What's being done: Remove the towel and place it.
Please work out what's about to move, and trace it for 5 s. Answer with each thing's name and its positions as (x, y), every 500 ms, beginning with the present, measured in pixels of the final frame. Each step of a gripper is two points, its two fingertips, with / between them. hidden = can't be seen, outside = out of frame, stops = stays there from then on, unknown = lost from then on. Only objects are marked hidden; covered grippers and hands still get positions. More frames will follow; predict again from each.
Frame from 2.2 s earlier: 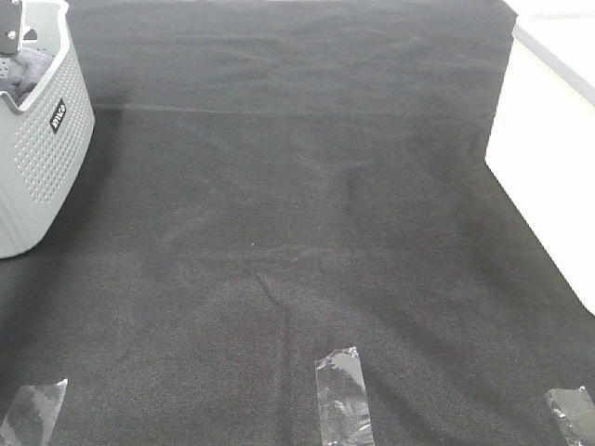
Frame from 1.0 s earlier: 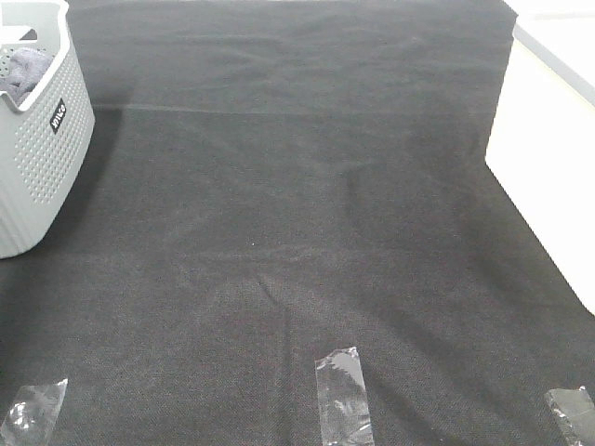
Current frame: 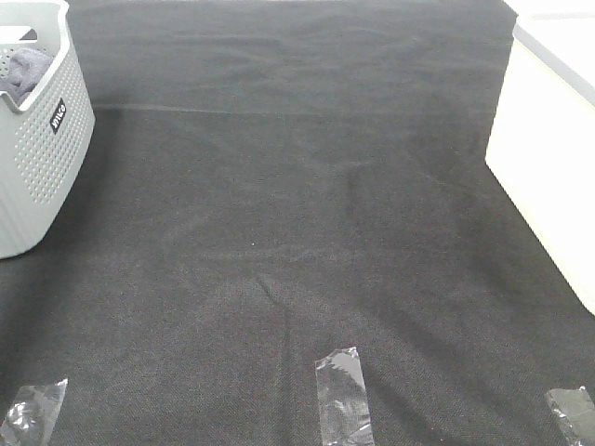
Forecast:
grey-purple towel: (22, 78) (11, 75) (26, 65) (69, 73) (92, 77) (102, 75) (106, 72) (113, 71) (126, 71) (160, 42) (131, 35)
right gripper: outside outside outside (424, 105)/(456, 82) (359, 92)/(381, 62) (217, 92)/(245, 55) (138, 131)/(187, 84) (153, 122)/(177, 100) (172, 110)/(179, 103) (278, 51)/(284, 50) outside

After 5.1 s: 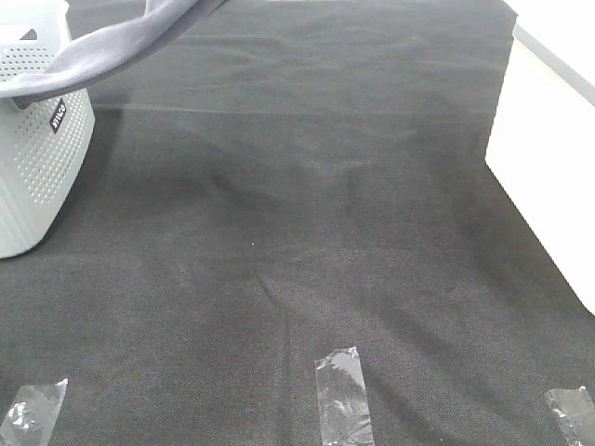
grey-purple towel: (125, 35) (276, 88) (286, 88) (260, 78) (256, 68) (272, 64) (292, 61) (285, 61) (294, 62) (292, 63) (284, 70)

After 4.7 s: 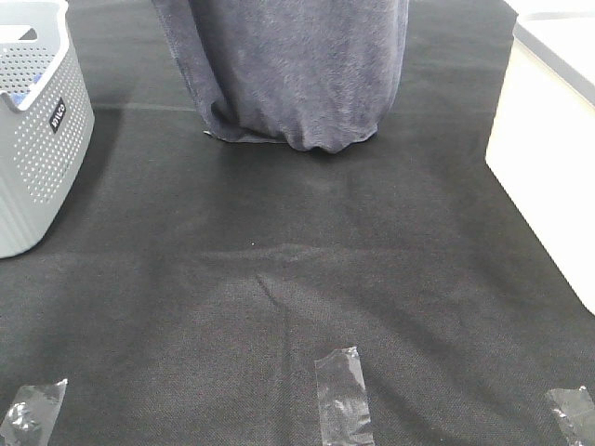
grey-purple towel: (292, 63) (281, 73) (275, 82) (286, 152) (296, 223) (291, 282) (286, 318) stops
right gripper: outside outside outside outside (556, 203)/(561, 210) (554, 331)/(559, 337) (552, 420)/(558, 426) outside outside outside outside

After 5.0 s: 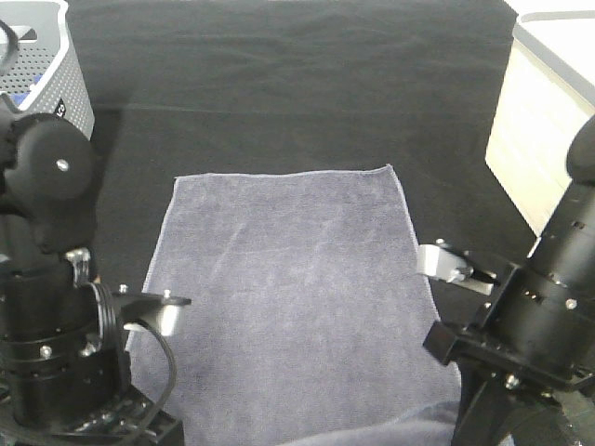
left gripper: outside outside outside outside outside outside (59, 152)/(135, 152) (85, 161)/(151, 157) (120, 170)/(179, 166) (138, 182)/(193, 178) (148, 191)/(200, 186)
right gripper: outside outside outside outside outside outside (427, 133)/(495, 136) (407, 139)/(469, 142) (388, 159)/(444, 164) (373, 177)/(425, 182) (372, 178)/(422, 184)

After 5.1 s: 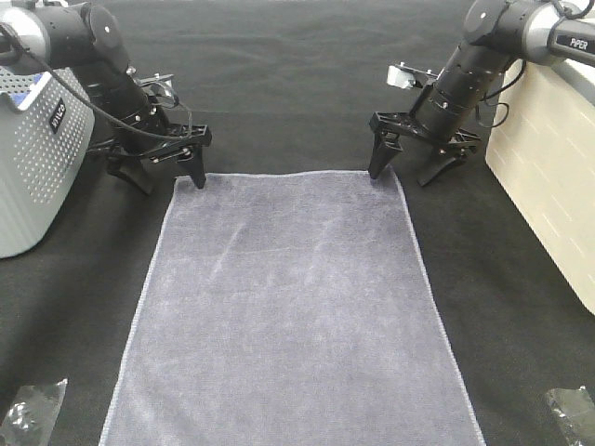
grey-purple towel: (288, 321) (288, 321) (288, 321) (288, 321) (291, 312) (296, 290) (298, 270) (299, 262) (299, 270) (299, 277) (299, 280)
left gripper: (149, 192)/(201, 187) (151, 192)/(199, 188) (183, 192)/(213, 192) (204, 193)/(218, 196) (212, 172)/(218, 173) (218, 114)/(224, 114) (219, 67)/(225, 66) (222, 54)/(228, 52) (226, 87)/(233, 86) (231, 109)/(237, 107) (230, 114)/(243, 112)
right gripper: (373, 177)/(422, 184) (369, 177)/(416, 182) (361, 184)/(387, 184) (359, 186)/(369, 183) (362, 158)/(367, 156) (362, 103)/(368, 101) (363, 65)/(368, 64) (362, 50)/(368, 49) (359, 76)/(365, 75) (364, 93)/(369, 93) (367, 97)/(377, 99)

